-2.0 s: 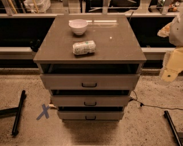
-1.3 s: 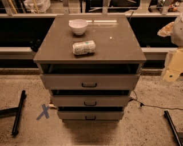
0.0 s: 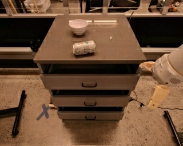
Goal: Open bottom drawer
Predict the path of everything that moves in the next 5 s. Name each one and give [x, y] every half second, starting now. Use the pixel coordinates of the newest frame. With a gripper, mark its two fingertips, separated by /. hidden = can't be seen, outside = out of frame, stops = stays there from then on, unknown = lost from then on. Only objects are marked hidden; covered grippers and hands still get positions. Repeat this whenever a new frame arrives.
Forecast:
robot gripper with yellow fingers: [140, 66]/[150, 110] [137, 71]/[146, 113] [124, 85]/[129, 119] [122, 89]/[127, 122] [120, 92]/[125, 126] [117, 98]/[122, 130] [114, 107]/[120, 138] [114, 107]/[119, 138] [114, 109]/[119, 139] [115, 113]/[119, 141] [111, 113]/[115, 138]

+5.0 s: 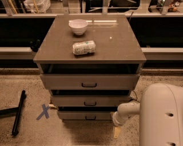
gray drawer with black handle: [90, 113] [90, 113] [90, 113] [90, 114] [90, 115] [90, 118] stops
robot gripper with yellow fingers: [111, 113]/[115, 138] [107, 110]/[112, 134] [105, 108]/[108, 132] [104, 109]/[106, 129] [103, 112]/[104, 125] [104, 116]/[106, 127] [105, 111]/[109, 135] [106, 114]/[109, 133] [107, 116]/[110, 132] [109, 117]/[110, 129] [110, 119]/[111, 127]

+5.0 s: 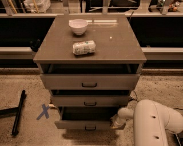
gray drawer with black handle: [90, 119] [90, 119] [90, 119] [90, 119] [90, 119] [90, 120] [90, 121] [90, 123] stops
robot gripper with yellow fingers: [110, 119]/[111, 127] [110, 119]/[111, 128] [110, 119]/[111, 128] [110, 117]/[112, 134] [110, 115]/[114, 140] [109, 120]/[111, 139] [108, 124]/[109, 139] [108, 127]/[108, 136] [108, 128]/[109, 137] [109, 129]/[109, 138] [109, 130]/[109, 139]

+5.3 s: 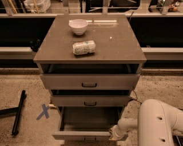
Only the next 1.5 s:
robot gripper with yellow fingers: [109, 130]/[109, 139] [109, 130]/[109, 139] [109, 130]/[109, 139] [111, 126]/[115, 144]

